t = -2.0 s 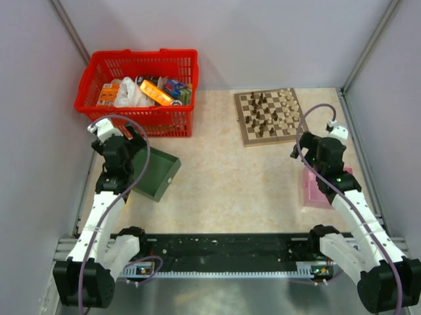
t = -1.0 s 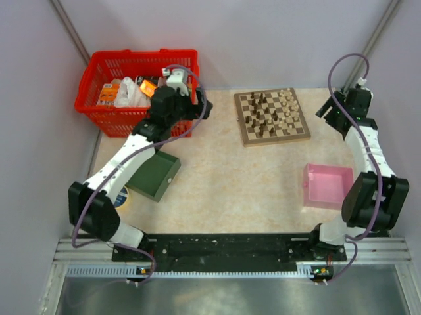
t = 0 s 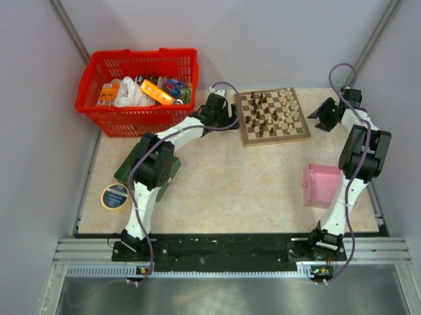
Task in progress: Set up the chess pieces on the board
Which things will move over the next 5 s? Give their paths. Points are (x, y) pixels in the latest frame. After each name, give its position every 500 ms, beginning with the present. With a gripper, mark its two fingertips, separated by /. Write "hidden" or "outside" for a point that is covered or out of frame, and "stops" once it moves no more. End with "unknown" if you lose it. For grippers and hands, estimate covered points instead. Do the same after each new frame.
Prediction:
red plastic basket: (137, 92) (137, 92) (134, 93) (128, 93) stops
wooden chessboard: (272, 117) (272, 117) (272, 117) (272, 117) (272, 117) (272, 117) (272, 117) (271, 117) (268, 119) (263, 123) (257, 127)
light chess piece: (287, 131) (287, 131) (287, 131) (287, 131) (287, 131) (287, 131) (287, 131) (287, 132) (283, 134) (276, 138) (271, 142)
light chess piece: (282, 122) (282, 122) (282, 122) (282, 122) (282, 122) (282, 122) (282, 122) (282, 122) (277, 124) (272, 127) (267, 131)
light chess pawn: (280, 125) (280, 125) (280, 125) (280, 125) (280, 125) (280, 125) (280, 125) (279, 126) (275, 128) (269, 132) (263, 136)
robot's left gripper: (222, 127)/(239, 126) (208, 125)/(224, 122) (202, 127)/(219, 124) (197, 127)/(213, 123) (210, 124)/(226, 121) (226, 133)/(240, 128) (236, 134)/(245, 131) (240, 135)/(244, 133) (236, 138)/(239, 137) (229, 141)/(232, 140) (225, 145)/(227, 144)
robot's right gripper: (309, 119)/(316, 126) (306, 120)/(313, 127) (304, 123)/(311, 130) (304, 123)/(310, 130) (304, 123)/(310, 130) (304, 123)/(310, 130) (302, 125)/(308, 131) (303, 127)/(307, 131) (298, 132)/(302, 136) (291, 138)/(295, 141) (286, 142)/(291, 145)

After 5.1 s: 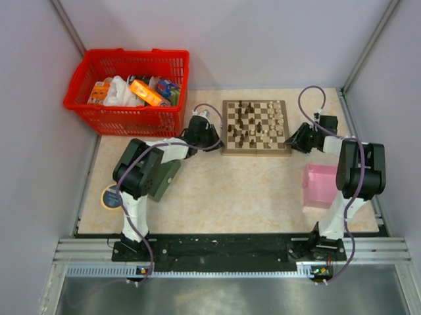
wooden chessboard: (256, 128) (251, 139) (247, 151) (248, 162) (247, 165) (247, 167) stops
light chess piece: (270, 144) (265, 156) (260, 170) (263, 181) (263, 184) (263, 186) stops
light chess piece: (266, 133) (261, 144) (256, 157) (258, 170) (257, 173) (257, 174) stops
light chess pawn: (262, 137) (257, 149) (252, 162) (254, 174) (253, 178) (253, 179) stops
robot's left gripper: (223, 147)/(225, 146) (215, 155)/(217, 154) (211, 171)/(213, 170) (212, 185)/(214, 185) (212, 191)/(214, 191) (212, 193)/(215, 192) (201, 200)/(213, 199) (195, 162)/(217, 162) (186, 123)/(208, 119) (190, 132)/(211, 130) (188, 132)/(210, 130)
robot's right gripper: (284, 143)/(289, 147) (277, 152)/(282, 155) (275, 169)/(281, 172) (278, 182)/(284, 184) (277, 183)/(284, 185) (276, 182)/(284, 184) (277, 181)/(287, 185) (282, 159)/(291, 162) (261, 179)/(271, 179) (261, 186)/(270, 186) (261, 186)/(266, 186)

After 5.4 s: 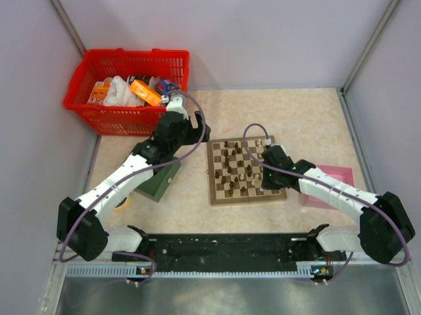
light chess piece: (263, 188) hidden hidden hidden hidden hidden hidden (272, 175) stops
robot's right gripper: (264, 185)/(265, 185) (275, 183)/(277, 183) (276, 179)/(278, 180) (275, 179)/(277, 179) (274, 179)/(276, 180) (274, 179)/(278, 179) (272, 176)/(283, 177) (259, 171)/(269, 171) (254, 172)/(261, 171) stops

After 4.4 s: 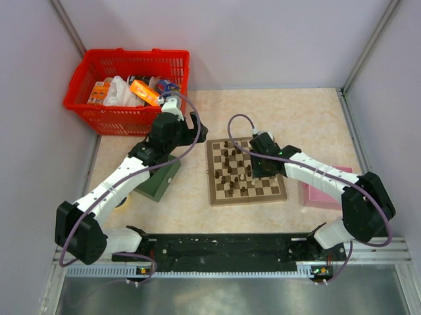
robot's right gripper: (254, 174)/(261, 173) (254, 174)/(259, 173) (254, 174)/(259, 174) (254, 175)/(259, 174) (254, 175)/(259, 174) (255, 175)/(259, 175) (256, 176)/(258, 176) (261, 165)/(264, 165) (275, 187)/(278, 187) stops

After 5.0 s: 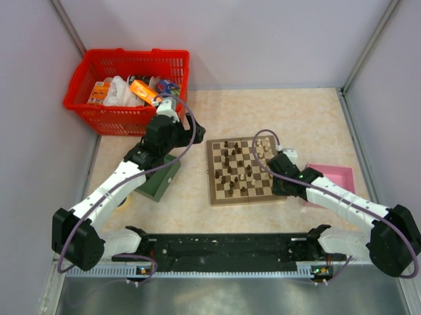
robot's left gripper: (183, 133)/(204, 129) (183, 132)/(204, 129) (184, 132)/(205, 129) (185, 131)/(206, 129) (188, 107)/(209, 103) (189, 124)/(209, 122) (186, 122)/(207, 120) (180, 121)/(202, 118) (179, 120)/(201, 118) stops
robot's right gripper: (276, 189)/(279, 189) (277, 188)/(280, 188) (274, 185)/(283, 186) (266, 161)/(290, 163) (251, 152)/(274, 152) (246, 162)/(263, 160) (242, 168)/(251, 167) (244, 171)/(250, 170) (250, 180)/(257, 179) stops

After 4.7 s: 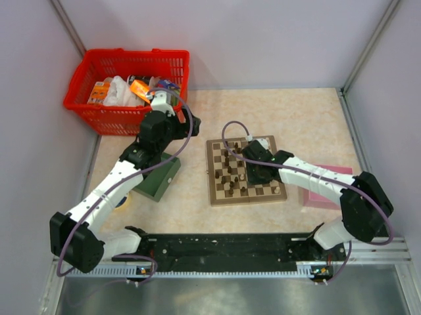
robot's right gripper: (251, 181)/(257, 181) (251, 182)/(256, 181) (254, 181)/(258, 181) (253, 181)/(258, 181) (255, 181)/(258, 180) (264, 182)/(266, 181) (267, 182)/(269, 182) (264, 182)/(270, 182) (246, 166)/(254, 165) (240, 173)/(247, 172) (240, 174)/(244, 173)

